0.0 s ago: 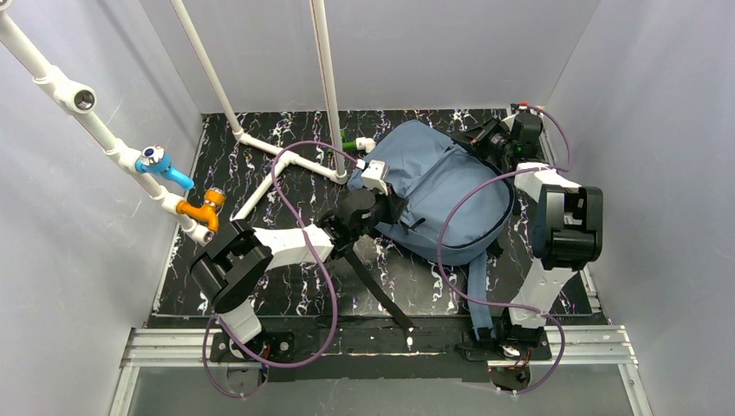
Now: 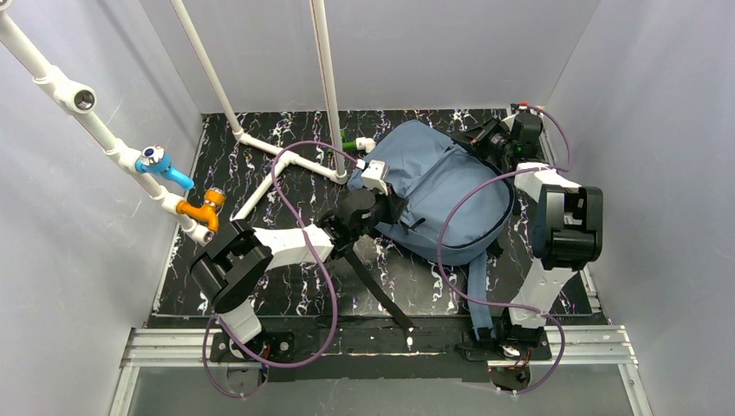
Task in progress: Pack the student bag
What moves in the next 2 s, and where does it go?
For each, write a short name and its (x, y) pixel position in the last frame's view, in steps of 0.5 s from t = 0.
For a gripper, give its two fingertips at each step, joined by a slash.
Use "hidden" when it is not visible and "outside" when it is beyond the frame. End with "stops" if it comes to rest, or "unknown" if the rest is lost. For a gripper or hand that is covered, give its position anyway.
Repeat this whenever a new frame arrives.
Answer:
robot's left gripper: (406, 201)/(406, 201) (394, 210)/(406, 213) (385, 205)/(406, 216) (319, 191)/(338, 234) (238, 178)/(272, 219)
robot's right gripper: (455, 135)/(455, 135) (475, 134)/(484, 144) (445, 177)/(471, 182) (468, 179)/(502, 179) (549, 175)/(588, 181)

